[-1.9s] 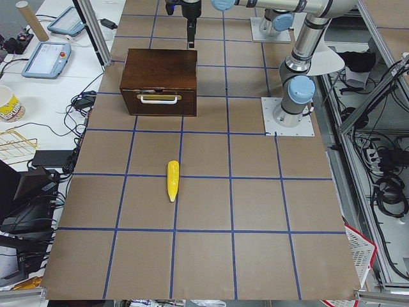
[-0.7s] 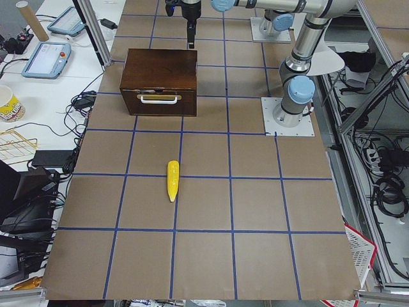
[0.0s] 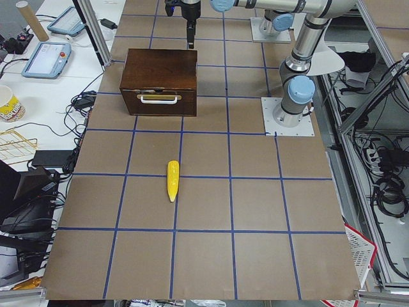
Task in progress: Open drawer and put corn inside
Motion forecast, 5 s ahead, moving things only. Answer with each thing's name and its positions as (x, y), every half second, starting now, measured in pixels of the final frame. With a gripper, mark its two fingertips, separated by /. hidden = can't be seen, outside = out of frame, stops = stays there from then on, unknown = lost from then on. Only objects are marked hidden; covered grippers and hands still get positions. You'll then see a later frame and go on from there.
robot's left gripper: (192, 49)/(193, 36) (191, 49)/(193, 36) (190, 48)/(192, 35) (187, 58)/(190, 44) (180, 80)/(182, 63) (172, 104)/(173, 85) (164, 116)/(164, 98) (163, 118)/(163, 100) stops

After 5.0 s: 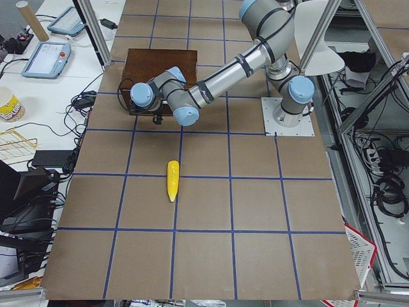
wooden drawer with white handle: (158, 97) (158, 98) (158, 99) (158, 100) (158, 102) (157, 105) (157, 108) (157, 109) stops
robot's left gripper: (162, 119)/(162, 101) (163, 120)/(163, 102) (161, 121)/(162, 103) (160, 125)/(161, 108) (159, 129)/(160, 111) (158, 134)/(158, 116) (158, 139)/(158, 121) (157, 142)/(158, 124) (156, 143)/(156, 125) (155, 145)/(155, 126) (154, 142)/(156, 123)

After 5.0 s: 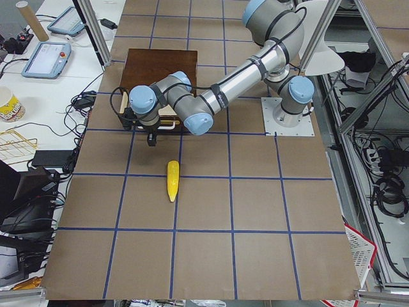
robot's left gripper: (154, 142)/(156, 123) (156, 143)/(160, 125) (161, 152)/(167, 134) (160, 162)/(172, 145) (157, 168)/(174, 156) (161, 173)/(180, 168) (164, 175)/(183, 173) (163, 177)/(181, 177) (165, 178)/(180, 179) (169, 179)/(176, 179) (167, 177)/(172, 176)

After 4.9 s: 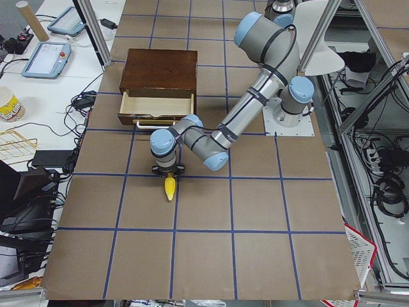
yellow corn cob: (170, 179) (166, 171) (164, 165) (157, 132) (152, 105) (153, 99) (156, 102) (158, 104) (157, 106) stops
robot's left gripper: (168, 177)/(174, 177) (163, 171)/(169, 169) (159, 157)/(164, 153) (154, 135)/(157, 130) (151, 108)/(152, 103) (153, 103)/(154, 98) (157, 107)/(157, 103) (156, 109)/(157, 98) (156, 103)/(157, 87) (161, 76)/(163, 62) (179, 53)/(182, 39)

